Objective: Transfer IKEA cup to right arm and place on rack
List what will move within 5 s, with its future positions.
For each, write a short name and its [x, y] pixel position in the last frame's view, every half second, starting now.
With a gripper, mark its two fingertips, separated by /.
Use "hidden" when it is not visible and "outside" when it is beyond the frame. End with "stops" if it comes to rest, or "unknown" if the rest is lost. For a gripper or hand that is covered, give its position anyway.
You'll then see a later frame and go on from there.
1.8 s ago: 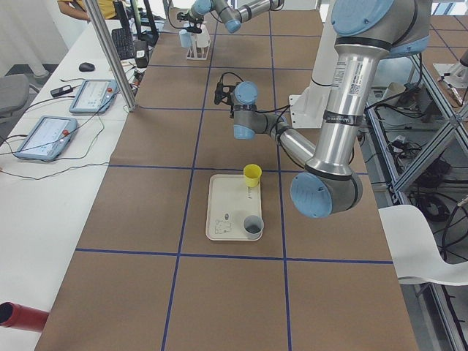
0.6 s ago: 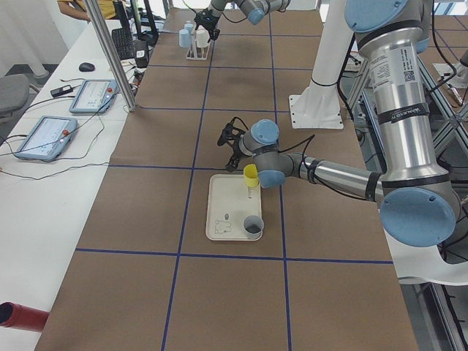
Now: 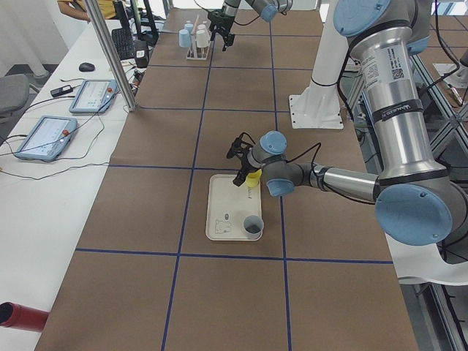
yellow cup: [252, 175] [251, 173] [249, 170] [244, 159] [238, 144] hidden hidden hidden [241, 67] stops
robot's left gripper: [235, 181]/[244, 165] [240, 185]/[248, 169] [244, 177]/[245, 175] [241, 167]/[241, 167] [234, 134]/[234, 134] [235, 89]/[236, 88] [241, 71]/[241, 71] [239, 75]/[239, 75] [242, 76]/[242, 75] stops
robot's right gripper: [225, 51]/[214, 42] [234, 54]/[222, 48] [235, 54]/[223, 48] [234, 54]/[222, 48] [231, 62]/[219, 56] [238, 72]/[224, 68] [250, 79]/[235, 76] [257, 77]/[240, 75] stops

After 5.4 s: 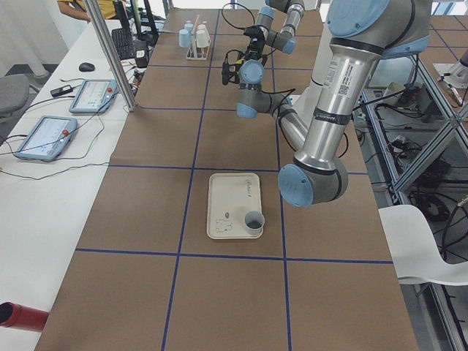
yellow cup: [242, 67] [242, 67] [235, 67] [225, 56] [218, 34] [212, 17] [210, 10] [209, 8] [208, 6] [208, 10] [207, 13]
robot's left gripper: [243, 78]/[243, 77] [241, 82]/[242, 70] [234, 99]/[238, 80] [228, 112]/[234, 93] stops
robot's right gripper: [254, 75]/[242, 73] [254, 75]/[242, 73] [249, 74]/[238, 71] [232, 68]/[223, 62] [225, 39]/[217, 33] [221, 14]/[212, 9] [215, 6]/[206, 5] outside/[205, 0] [212, 1]/[205, 3] [212, 4]/[205, 7] [209, 7]/[201, 10]

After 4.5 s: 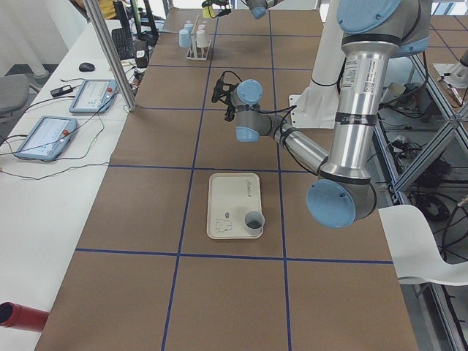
yellow cup: [208, 10] [207, 13] [207, 15] [206, 17] [206, 19] [207, 20] [207, 21] [207, 22] [207, 24] stops
robot's left gripper: [228, 114]/[234, 96] [228, 115]/[234, 96] [228, 115]/[234, 96] [228, 115]/[234, 96] [228, 114]/[234, 96] [228, 115]/[234, 96] [228, 115]/[234, 96] [228, 115]/[234, 96] [228, 115]/[234, 96] [228, 116]/[234, 97] [222, 141]/[231, 123]
robot's right gripper: [212, 4]/[205, 7] [209, 7]/[201, 11] [208, 8]/[201, 11] [208, 10]/[201, 13] [209, 11]/[202, 15] [209, 12]/[202, 16] [209, 13]/[202, 16] [209, 13]/[202, 16] [210, 12]/[201, 16] [210, 12]/[200, 15] [212, 18]/[201, 16]

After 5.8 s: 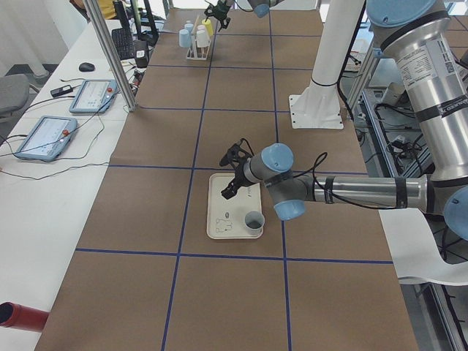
grey cup: [254, 223] [254, 223] [254, 223] [254, 223] [254, 223] [252, 214] [250, 203] [242, 167] [234, 125] [225, 83] [230, 79]
robot's left gripper: [224, 193]/[237, 176] [237, 220]/[249, 201] [240, 238]/[251, 219] [239, 235]/[251, 217] [243, 235]/[253, 220] [247, 226]/[248, 225] [246, 211]/[246, 210] [226, 174]/[227, 174] [222, 122]/[222, 122] [225, 92]/[225, 91] [227, 83]/[227, 82]
robot's right gripper: [221, 32]/[209, 23] [229, 35]/[218, 28] [232, 38]/[221, 31] [233, 38]/[222, 32] [233, 38]/[222, 32] [233, 38]/[222, 32] [233, 40]/[222, 33] [233, 48]/[221, 42] [239, 62]/[225, 58] [243, 74]/[229, 70] [250, 81]/[234, 77]

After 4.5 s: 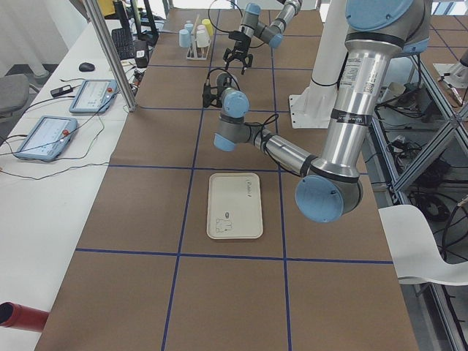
grey cup: [224, 82] [230, 79] [235, 77] [239, 75] [240, 76] [240, 76] [240, 76] [240, 75] [232, 71] [217, 55] [200, 32]
robot's left gripper: [225, 92]/[225, 91] [227, 83]/[227, 82] [235, 82]/[235, 82] [240, 84]/[240, 84] [241, 85]/[241, 85] [241, 86]/[241, 85] [241, 86]/[241, 85] [240, 89]/[240, 80] [228, 104]/[230, 85] [212, 133]/[219, 115] [208, 146]/[218, 128]
robot's right gripper: [243, 74]/[229, 71] [250, 81]/[234, 77] [252, 83]/[236, 78] [252, 82]/[236, 77] [252, 81]/[236, 76] [252, 81]/[237, 77] [250, 81]/[238, 77] [250, 79]/[239, 76] [246, 77]/[235, 73] [226, 61]/[217, 55] [210, 35]/[201, 28]

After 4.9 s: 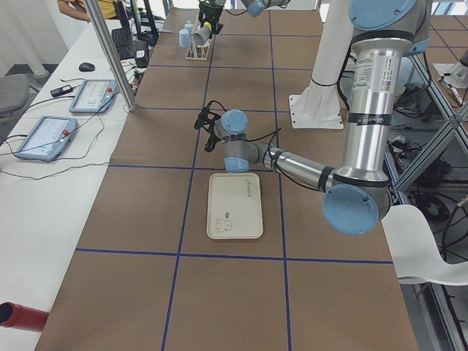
grey cup: [202, 35] [190, 13] [186, 5] [185, 6] [185, 8] [186, 11] [187, 13] [188, 16] stops
robot's right gripper: [212, 39]/[203, 32] [198, 12]/[188, 6] [188, 1]/outside [187, 4]/[178, 4] [191, 5]/[182, 6] [193, 8]/[184, 9] [194, 9]/[186, 11] stops

